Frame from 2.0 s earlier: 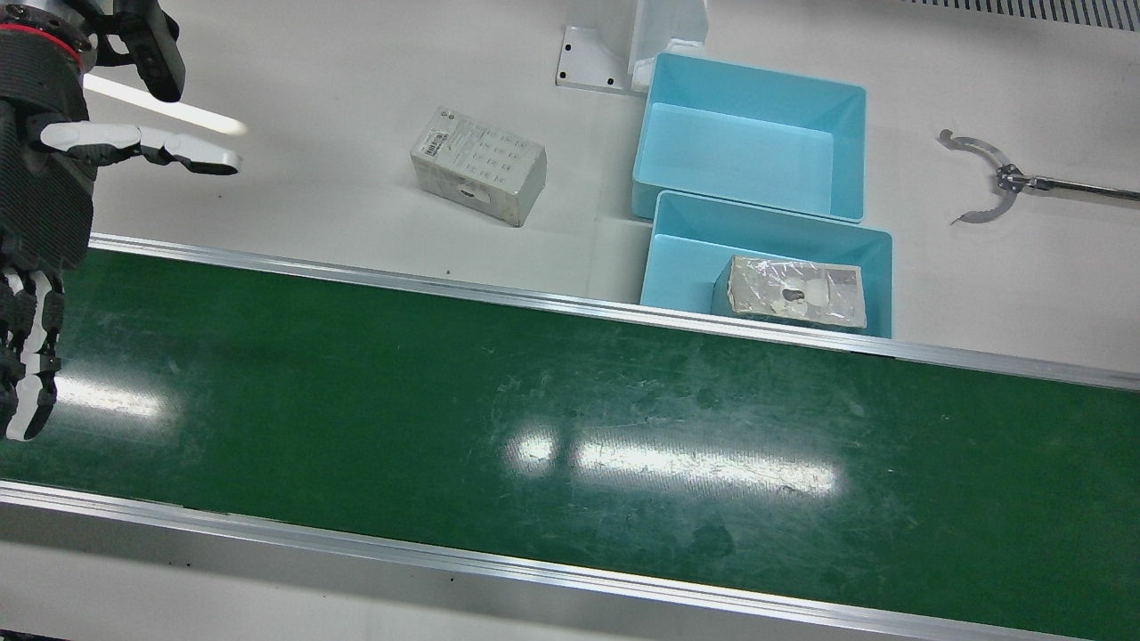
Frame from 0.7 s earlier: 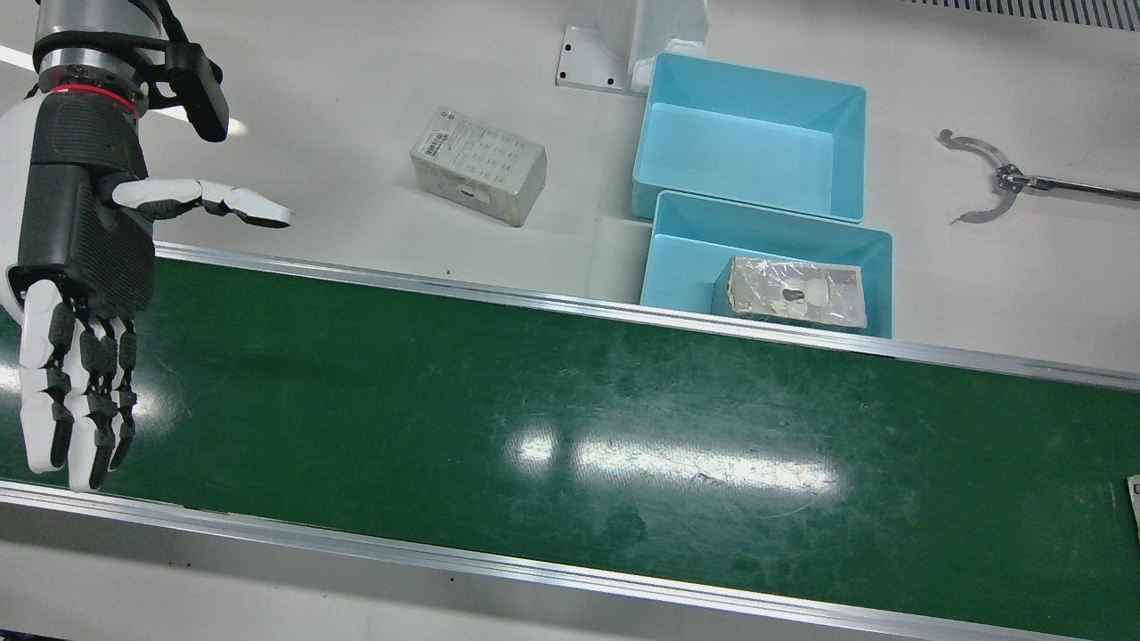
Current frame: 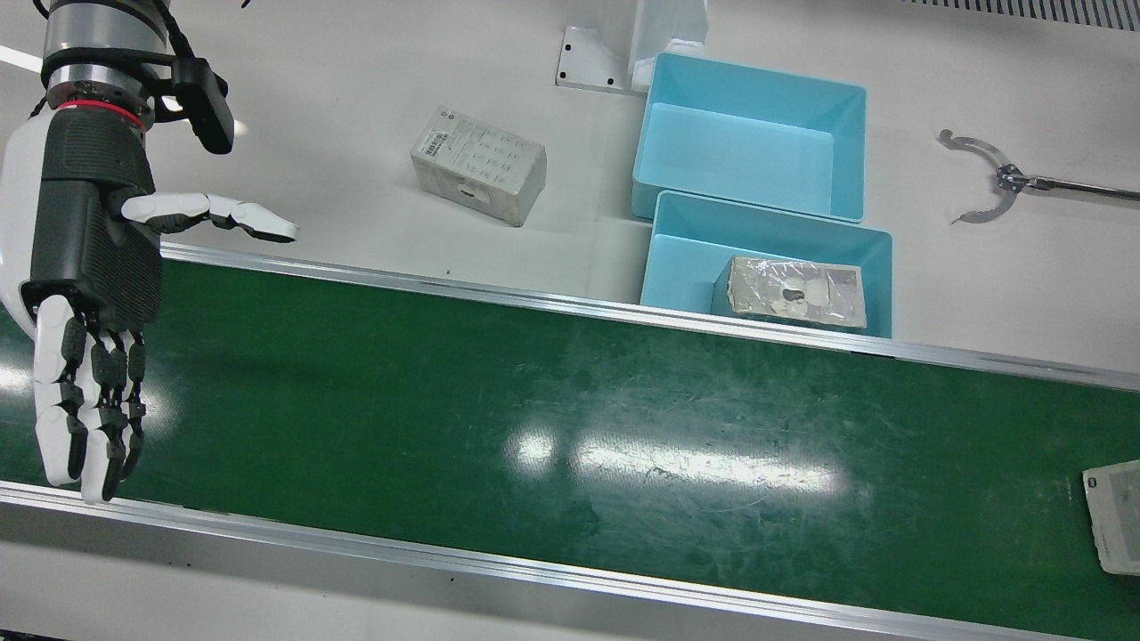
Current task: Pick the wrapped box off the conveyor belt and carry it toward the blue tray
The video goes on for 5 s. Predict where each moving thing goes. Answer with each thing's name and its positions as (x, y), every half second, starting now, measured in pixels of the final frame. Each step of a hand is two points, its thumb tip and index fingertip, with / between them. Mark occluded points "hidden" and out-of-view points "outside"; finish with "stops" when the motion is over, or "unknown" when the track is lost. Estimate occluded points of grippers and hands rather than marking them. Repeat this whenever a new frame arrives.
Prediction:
white plastic-wrapped box: (1138, 509) (1134, 504) (1117, 499) (1091, 493) (1066, 487) (1039, 481) (1007, 476) (973, 470) (937, 465) (900, 460) (863, 455)
five-fingered robot hand: (296, 233)/(59, 483) (307, 226)/(82, 485) (314, 220)/(97, 485) (318, 216)/(107, 483) (322, 213)/(118, 481) (325, 213)/(123, 481) (327, 214)/(127, 480) (328, 218)/(132, 481) (329, 227)/(137, 488) (332, 235)/(145, 493) (336, 244)/(153, 498)

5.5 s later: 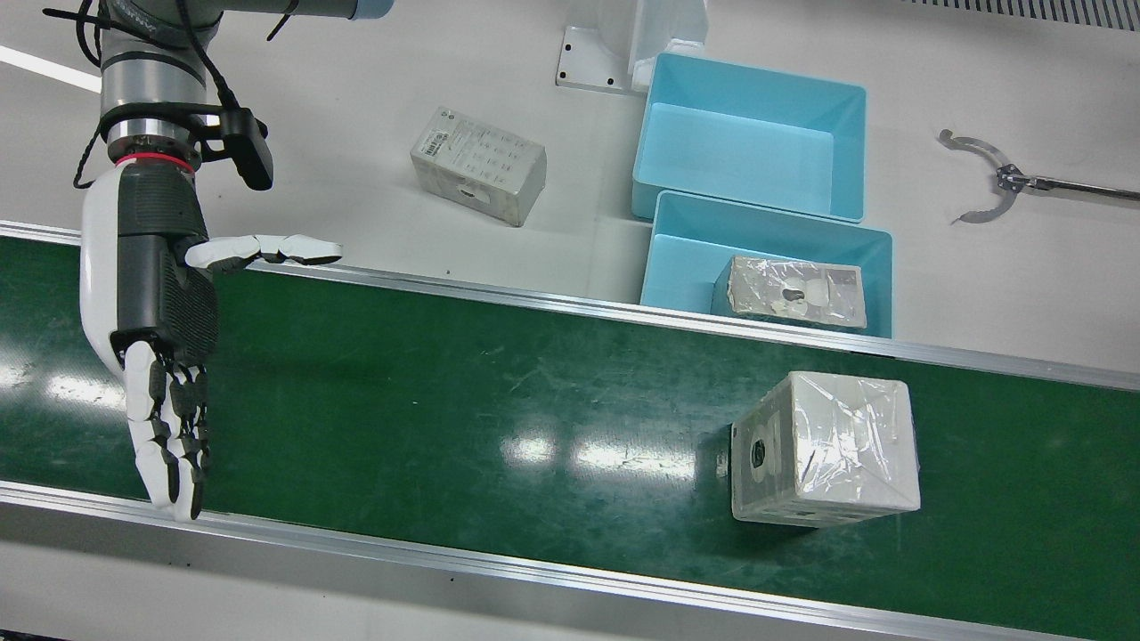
white plastic-wrapped box: (823, 450) (784, 444) (746, 439) (707, 434) (669, 428) (629, 421) (590, 415) (549, 410) (509, 405) (471, 400) (434, 396)
five-fingered robot hand: (340, 253)/(162, 504) (347, 252)/(174, 504) (357, 255)/(191, 507) (370, 262)/(212, 512) (380, 267)/(231, 515) (385, 271)/(244, 516) (390, 276)/(258, 517) (398, 281)/(272, 519) (405, 286)/(285, 521) (411, 292)/(295, 524) (416, 299)/(304, 527)

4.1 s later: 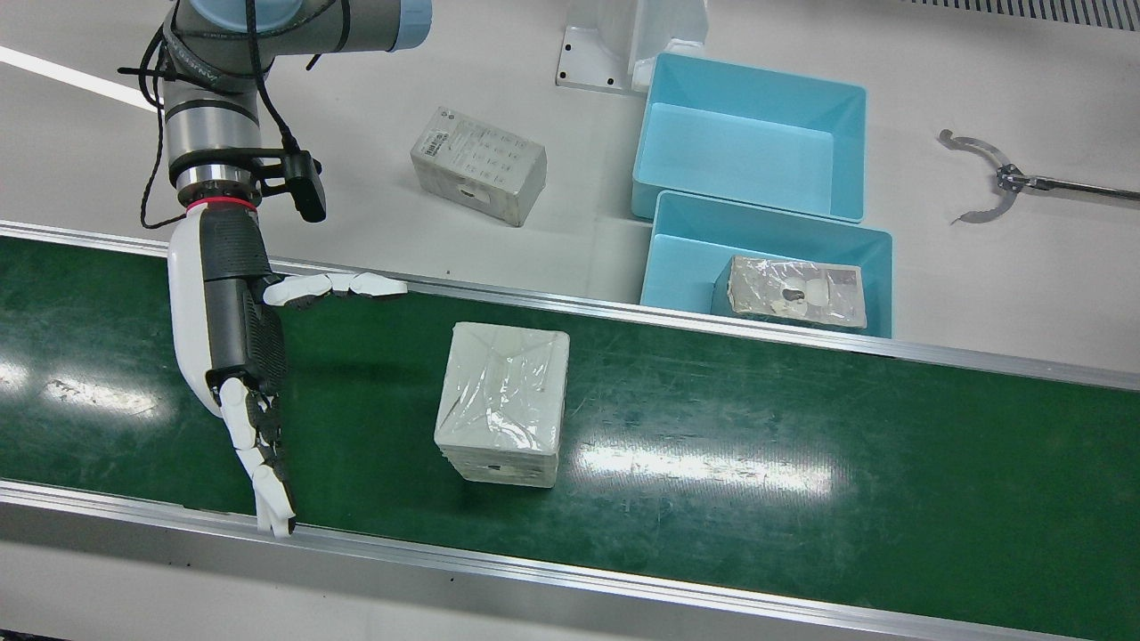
white plastic-wrapped box: (504, 404) (467, 400) (430, 395) (396, 387) (376, 364) (430, 290) (486, 218) (593, 172) (701, 126) (749, 102) (768, 95)
five-fingered robot hand: (406, 287)/(287, 522) (411, 293)/(296, 524) (416, 300)/(305, 527) (419, 302)/(325, 511) (417, 289)/(381, 431) (453, 214)/(414, 364) (494, 141)/(452, 297) (604, 94)/(559, 245) (715, 46)/(665, 193) (765, 20)/(722, 156) (785, 13)/(749, 140)

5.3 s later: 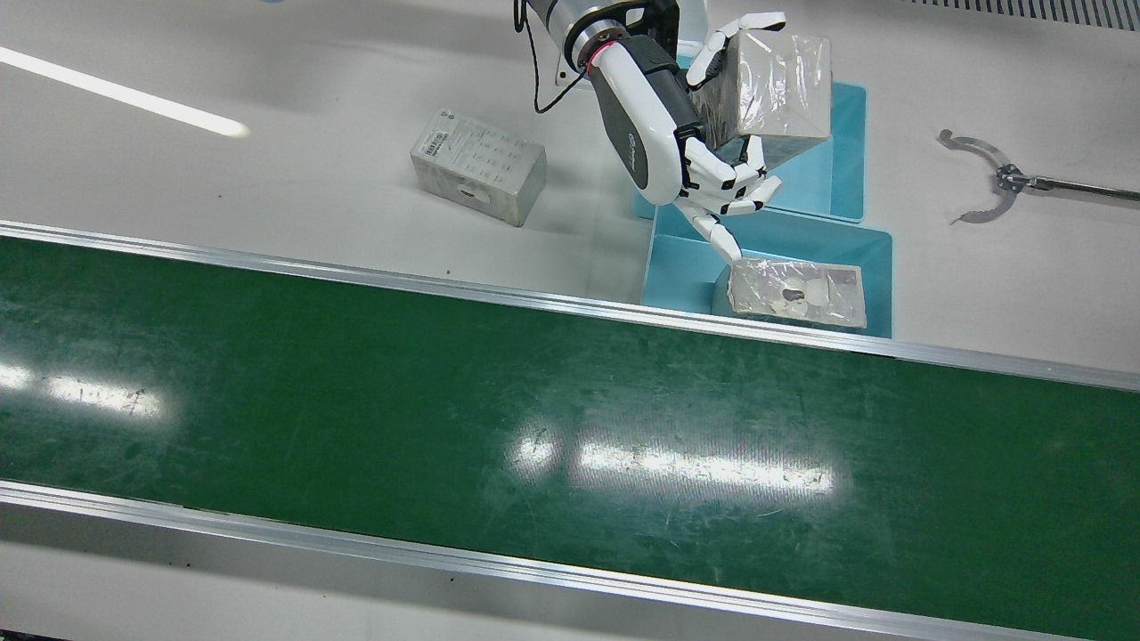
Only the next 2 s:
white plastic-wrapped box: (766, 100) (740, 168) (715, 236) (703, 262) (699, 262)
five-fingered robot hand: (784, 20)/(753, 141) (790, 37)/(766, 169) (796, 54)/(779, 198) (798, 61)/(782, 210) (798, 62)/(779, 213)

